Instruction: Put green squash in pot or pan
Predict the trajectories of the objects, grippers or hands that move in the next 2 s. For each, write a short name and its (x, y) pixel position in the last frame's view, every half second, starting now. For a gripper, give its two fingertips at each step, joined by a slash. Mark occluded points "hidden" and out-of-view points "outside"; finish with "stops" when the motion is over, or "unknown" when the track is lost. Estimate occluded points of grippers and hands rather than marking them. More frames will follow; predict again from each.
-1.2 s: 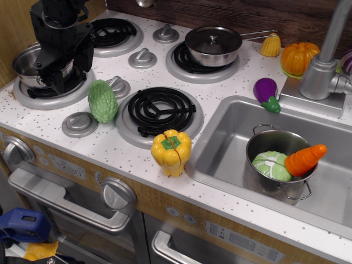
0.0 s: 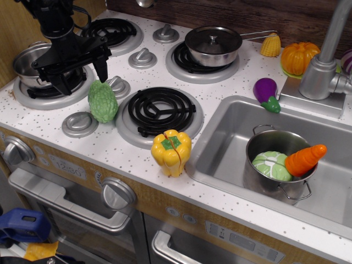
bumpy green squash: (103, 102) (103, 102) (91, 88) (58, 53) (39, 31)
black robot gripper: (68, 94)/(103, 81) (80, 101)/(114, 89) (73, 91)/(109, 81) (39, 56)/(82, 53) (19, 34)/(66, 35)

